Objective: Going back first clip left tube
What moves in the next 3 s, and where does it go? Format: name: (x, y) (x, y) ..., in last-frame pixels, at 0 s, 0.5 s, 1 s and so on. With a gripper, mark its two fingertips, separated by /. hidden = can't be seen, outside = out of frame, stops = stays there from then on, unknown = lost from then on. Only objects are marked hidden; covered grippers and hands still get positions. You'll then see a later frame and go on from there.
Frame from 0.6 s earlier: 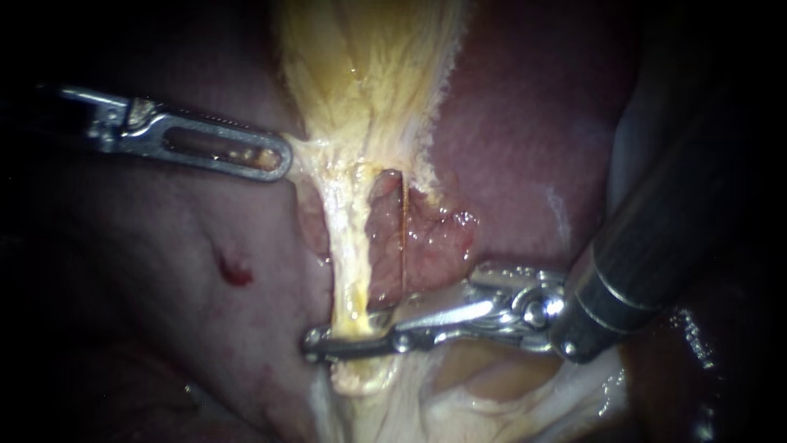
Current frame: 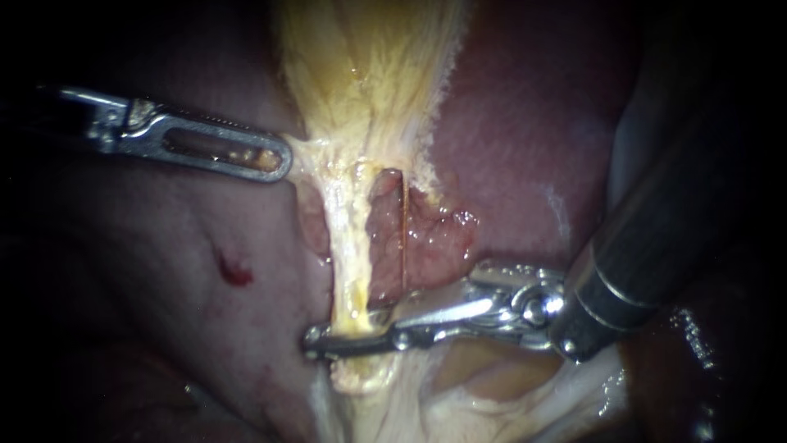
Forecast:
white surgical clip: (349, 340) (353, 322) (355, 317) (355, 315) (356, 315) (360, 316) (363, 316)
pale yellow duct: (350, 261) (354, 255) (356, 253) (356, 253) (360, 255) (367, 257) (371, 258)
left gripper: (291, 160)/(289, 165) (290, 160)/(288, 165) (290, 160)/(288, 165) (289, 160)/(287, 165) (305, 167)/(302, 173) (332, 180)/(329, 185) (348, 187)/(344, 193)
right gripper: (307, 333)/(306, 353) (318, 310)/(310, 367) (337, 284)/(330, 349) (406, 237)/(405, 307) (447, 213)/(449, 287) (460, 210)/(463, 285) (467, 208)/(472, 284)

